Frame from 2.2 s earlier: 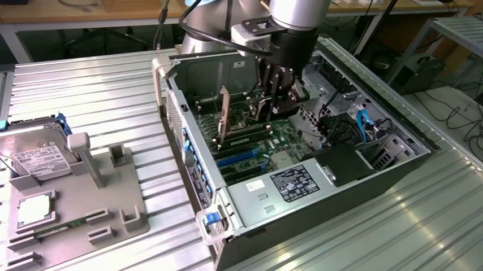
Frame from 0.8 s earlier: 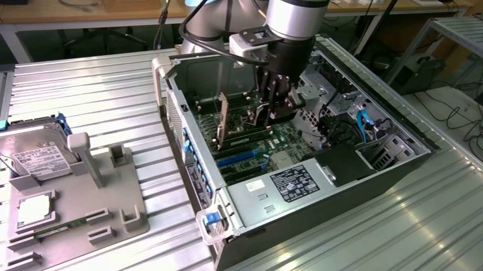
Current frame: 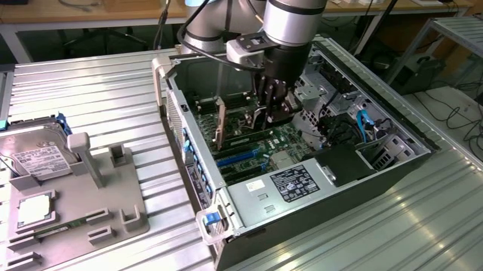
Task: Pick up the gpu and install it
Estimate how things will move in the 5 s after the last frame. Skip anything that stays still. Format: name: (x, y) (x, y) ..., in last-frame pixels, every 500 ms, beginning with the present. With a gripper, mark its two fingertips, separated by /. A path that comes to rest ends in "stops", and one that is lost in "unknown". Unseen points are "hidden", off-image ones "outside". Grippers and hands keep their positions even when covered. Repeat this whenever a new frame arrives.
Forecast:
graphics card with metal bracket: (254, 129) (250, 132) (246, 135) (244, 138) (243, 140) (242, 142) (242, 142) (241, 143) stops
gripper: (263, 120)/(267, 126) (259, 123)/(264, 130) (254, 127)/(258, 133) (253, 129)/(257, 135) (251, 132)/(255, 138) (251, 133)/(255, 139) (251, 133)/(255, 139) (250, 134)/(254, 140) (249, 134)/(253, 140) (249, 135)/(253, 142) (248, 138)/(252, 144)

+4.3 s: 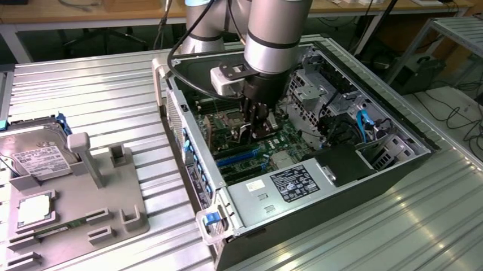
graphics card with metal bracket: (241, 144) (240, 146) (240, 148) (239, 149) (239, 150) (238, 151) stops
gripper: (249, 134)/(253, 141) (248, 137)/(252, 143) (248, 140)/(252, 147) (246, 142)/(250, 148) (245, 143)/(249, 149) (244, 143)/(248, 150) stops

